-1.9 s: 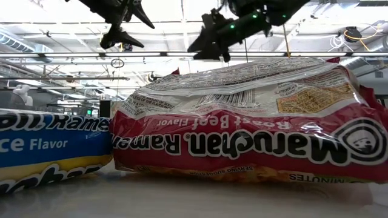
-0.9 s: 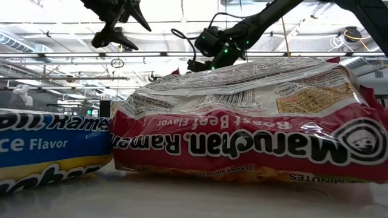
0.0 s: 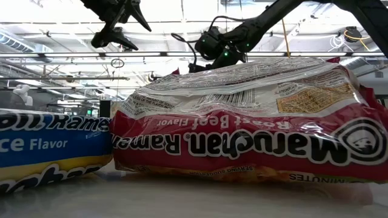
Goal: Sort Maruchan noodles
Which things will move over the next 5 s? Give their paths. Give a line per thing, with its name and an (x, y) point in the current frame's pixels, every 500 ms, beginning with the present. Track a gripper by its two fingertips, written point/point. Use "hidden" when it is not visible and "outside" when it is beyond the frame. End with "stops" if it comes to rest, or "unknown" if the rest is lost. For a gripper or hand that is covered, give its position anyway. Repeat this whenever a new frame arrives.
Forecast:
robot's right gripper: (194, 106)/(196, 106) (189, 109)/(194, 109) (193, 110)/(194, 110) (189, 118)/(196, 115) (193, 120)/(198, 116) (198, 120)/(200, 118) (199, 102)/(201, 102) (196, 104)/(197, 104) (196, 116)/(199, 114) (199, 122)/(201, 118) (199, 120)/(199, 119)

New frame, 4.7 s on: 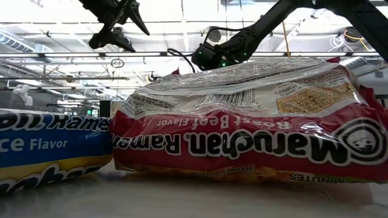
robot's left gripper: (136, 52)/(149, 35) (136, 51)/(149, 33) (136, 50)/(149, 32) (137, 49)/(150, 32) (137, 48)/(150, 30) (136, 48)/(149, 29) (119, 61)/(127, 44) (121, 77)/(111, 67) (99, 112)/(80, 111) (113, 124)/(94, 128) (102, 141)/(90, 146)
robot's right gripper: (199, 121)/(201, 118) (200, 118)/(200, 118) (209, 106)/(209, 106) (201, 104)/(201, 104) (205, 118)/(205, 118) (201, 114)/(202, 113) (197, 96)/(201, 98) (209, 80)/(214, 85) (216, 68)/(223, 73) (227, 67)/(233, 73) (229, 68)/(234, 74)

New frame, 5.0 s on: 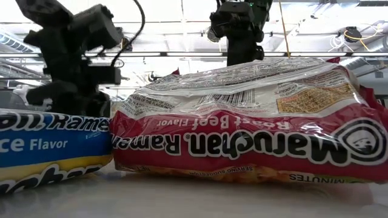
red and orange ramen packet: hidden hidden hidden hidden (174, 65) (184, 33) (195, 2) (188, 0) (184, 0) (182, 0) (173, 0)
robot's left gripper: (102, 141)/(90, 146) (115, 144)/(109, 147) (117, 144)/(116, 145) (149, 97)/(150, 97) (172, 50)/(172, 50) (187, 3)/(187, 3) outside outside outside outside outside
robot's right gripper: (229, 68)/(234, 74) (229, 68)/(234, 74) (226, 67)/(230, 72) (205, 54)/(209, 61) (214, 19)/(220, 27) outside/(230, 7) outside outside outside/(216, 2) outside/(211, 4) outside

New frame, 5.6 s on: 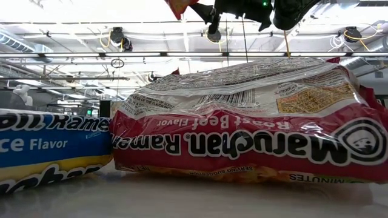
red and orange ramen packet: (179, 0) (165, 0) (176, 0) (178, 0) hidden hidden hidden hidden hidden hidden hidden
robot's right gripper: outside outside outside/(185, 2) outside/(186, 4) outside outside outside outside outside outside outside

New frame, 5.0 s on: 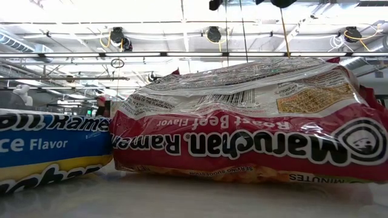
red and orange ramen packet: hidden (192, 15) (202, 47) (210, 71) hidden hidden hidden hidden hidden hidden hidden
robot's left gripper: outside (124, 14)/(132, 1) (141, 36)/(152, 28) (158, 26)/(167, 11) (164, 17)/outside (163, 17)/outside (164, 15)/outside (162, 17)/outside (156, 17)/outside (156, 7)/outside (155, 1)/outside
robot's right gripper: outside (199, 4)/(201, 14) (209, 34)/(211, 41) (203, 61)/(205, 69) (201, 82)/(204, 90) (206, 92)/(209, 99) (207, 96)/(212, 103) (206, 97)/(212, 107) (212, 70)/(219, 81) (218, 32)/(224, 45) (228, 23)/(236, 38)

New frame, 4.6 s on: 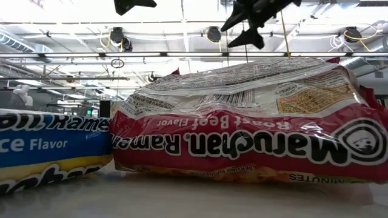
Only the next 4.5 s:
robot's left gripper: (156, 6)/outside (155, 1)/outside (168, 3)/outside (187, 23)/outside (190, 48)/(194, 30) (194, 50)/(208, 24) (177, 79)/(211, 44) (184, 93)/(217, 67) (203, 109)/(228, 90) (201, 112)/(220, 99)
robot's right gripper: (222, 31)/(228, 45) (230, 28)/(239, 41) (240, 46)/(248, 60) (251, 38)/(259, 56) (267, 17)/(268, 42) (285, 10)/(281, 37) (287, 6)/(283, 33) (280, 15)/(278, 39) stops

